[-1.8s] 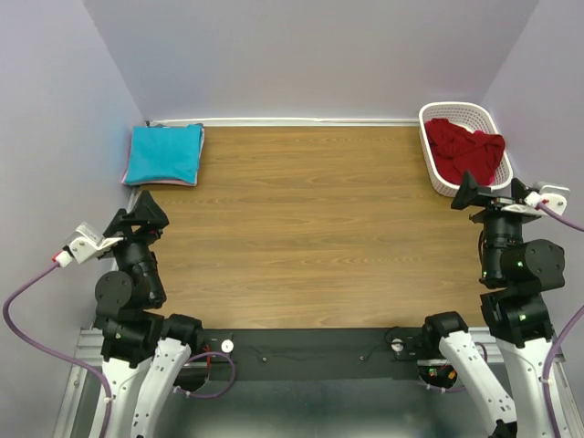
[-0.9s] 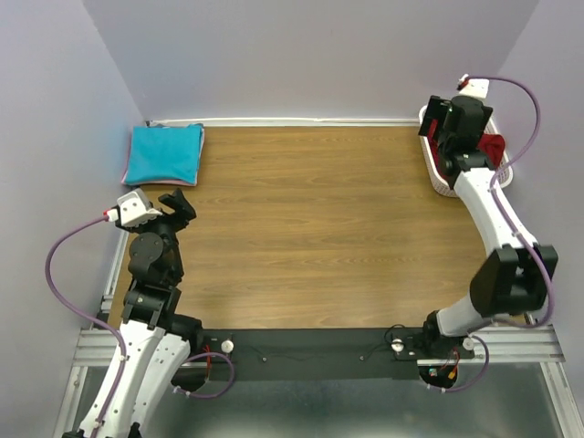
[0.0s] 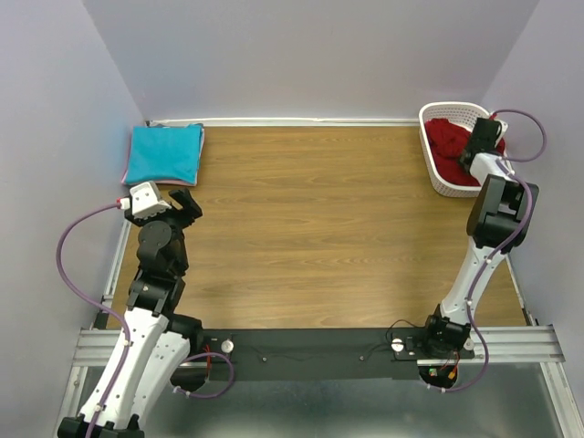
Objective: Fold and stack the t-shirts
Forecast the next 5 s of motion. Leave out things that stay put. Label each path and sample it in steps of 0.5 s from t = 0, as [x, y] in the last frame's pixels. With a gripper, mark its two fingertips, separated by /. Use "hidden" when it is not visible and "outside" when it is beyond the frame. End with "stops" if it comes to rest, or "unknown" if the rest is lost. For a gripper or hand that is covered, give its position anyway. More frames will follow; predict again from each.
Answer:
dark red t-shirt: [464, 151] [468, 117] [390, 85] [330, 164] [310, 221] [310, 221] [310, 221] [310, 221] [312, 221] [304, 222] [295, 225]
robot's left gripper: [159, 199]/[184, 188] [157, 199]/[183, 188] [156, 199]/[182, 188] [165, 197]/[190, 187] [222, 219]/[244, 215] [237, 243]/[257, 243] [235, 251]/[254, 249] [246, 248]/[246, 248] [236, 212]/[236, 212] [215, 201]/[215, 201] [202, 205]/[202, 205]
robot's right gripper: [466, 164]/[468, 165] [480, 112]/[480, 112] [432, 9]/[432, 9] [353, 165]/[369, 162] [360, 208]/[378, 209] [357, 223]/[375, 225] [358, 225]/[376, 227] [359, 229]/[377, 230] [358, 226]/[375, 228] [371, 218]/[392, 221] [365, 208]/[385, 210]

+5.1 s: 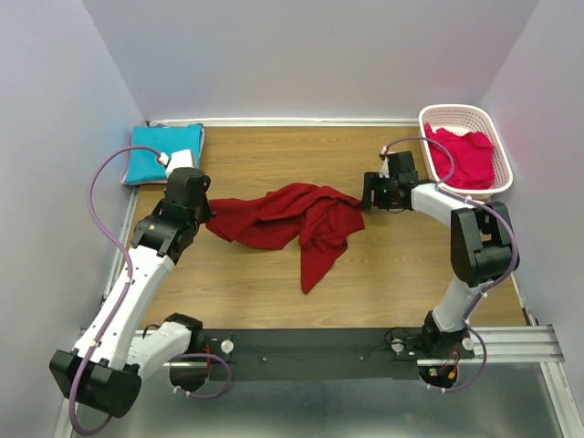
dark red t-shirt: [294, 225] [294, 225] [297, 205] [266, 105] [262, 164] [270, 205] [296, 217] [311, 223] [311, 222] [313, 225] [314, 230]
robot's left gripper: [201, 205]/[201, 205] [202, 203]/[202, 203] [188, 185]/[188, 185] [124, 54]/[124, 54] [33, 114]/[33, 114] [115, 90]/[115, 90] [218, 158]/[218, 158] [227, 147]/[227, 147] [228, 152]/[228, 152] [230, 170]/[230, 170] [233, 191]/[233, 191]
robot's right gripper: [361, 204]/[381, 205] [358, 201]/[362, 200] [376, 139]/[376, 139] [445, 31]/[445, 31] [500, 76]/[500, 76] [466, 96]/[466, 96] [409, 171]/[409, 171] [412, 156]/[412, 156] [414, 151]/[414, 151] [417, 151]/[417, 151] [417, 164]/[417, 164]

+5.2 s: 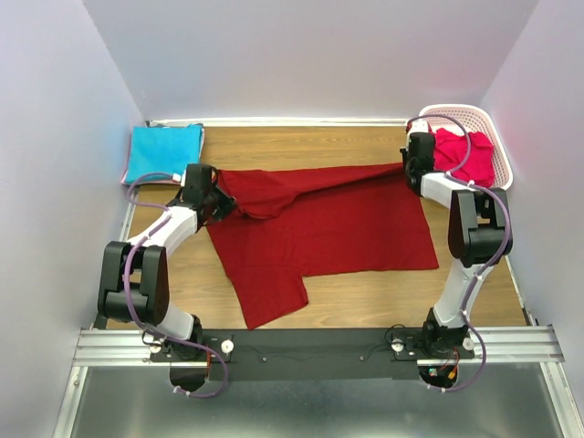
dark red t-shirt: [314, 231] [314, 231] [314, 231] [314, 233] [315, 246] stops
robot's left gripper: [236, 204]/[236, 204] [237, 213]/[238, 213] [220, 209]/[233, 195] [223, 231]/[238, 220] [219, 256]/[232, 245] [225, 227]/[236, 219] [236, 232]/[241, 229] [240, 229]/[240, 229] [239, 227]/[239, 227] [235, 214]/[235, 214] [232, 215]/[232, 215]
robot's right gripper: [417, 166]/[417, 166] [412, 180]/[420, 179] [400, 155]/[418, 157] [376, 215]/[391, 221] [382, 245]/[400, 254] [389, 199]/[405, 207] [405, 199]/[419, 208] [404, 200]/[415, 208] [400, 197]/[408, 205] [407, 197]/[416, 204] [417, 213]/[422, 217]

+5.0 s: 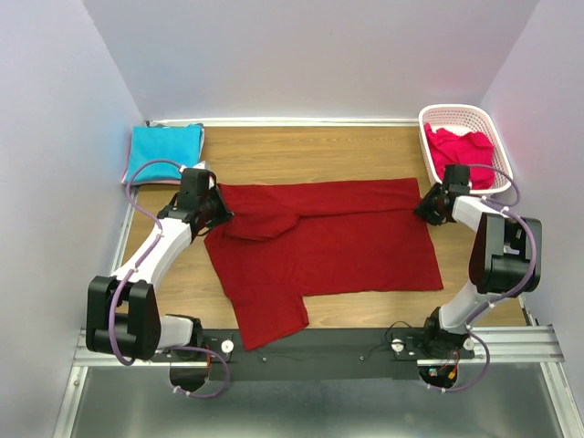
robot's left gripper: [233, 215]/[233, 215] [231, 216]/[231, 216] [224, 216]/[224, 216] [227, 217]/[227, 217] [227, 219]/[227, 219] [227, 218]/[227, 218] [227, 223]/[227, 223] [212, 184]/[225, 177] [218, 189]/[228, 184] [220, 191]/[220, 191] [211, 183]/[211, 183]
robot's right gripper: [416, 212]/[422, 217] [423, 216]/[423, 216] [421, 214]/[423, 216] [421, 207]/[425, 210] [419, 206]/[422, 208] [425, 199]/[425, 199] [418, 215]/[421, 218] [408, 170]/[415, 174] [396, 181]/[402, 184] [399, 182]/[403, 185] [403, 177]/[409, 180]

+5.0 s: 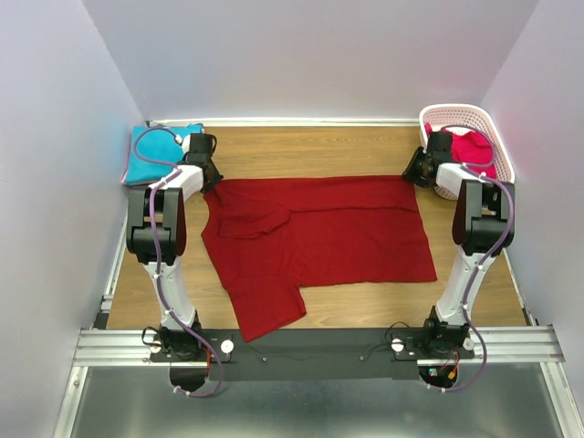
robot's left gripper: [210, 183]/[211, 182] [205, 167]/[218, 161] [205, 208]/[219, 202] [205, 217]/[219, 211] [216, 225]/[232, 220] [224, 221]/[236, 218] stops
robot's right gripper: [403, 176]/[410, 179] [402, 171]/[409, 175] [408, 202]/[413, 204] [401, 197]/[410, 200] [288, 217]/[297, 209] [275, 230]/[283, 219] [278, 219]/[286, 208] [281, 200]/[289, 191] [283, 210]/[289, 205] [282, 234]/[286, 230] [273, 223]/[279, 217]

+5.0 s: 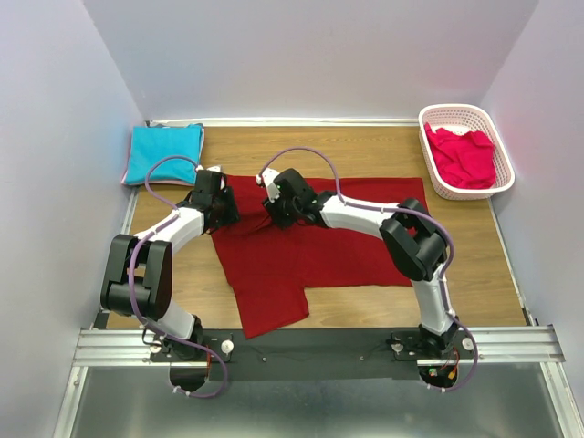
robot's left gripper: [227, 219]/[239, 217] [227, 219]/[239, 217] [227, 219]/[239, 217] [230, 220]/[239, 218] [234, 234]/[243, 231] [243, 235]/[245, 234] [234, 234]/[240, 232] [238, 236]/[242, 234] [241, 232]/[241, 232] [244, 236]/[244, 236] [245, 249]/[245, 249]
robot's right gripper: [273, 222]/[279, 216] [276, 221]/[281, 216] [280, 215]/[280, 215] [284, 214]/[284, 214] [291, 225]/[291, 225] [291, 226]/[291, 226] [291, 226]/[291, 226] [291, 226]/[291, 226] [291, 226]/[291, 226] [295, 227]/[295, 227] [300, 232]/[300, 232]

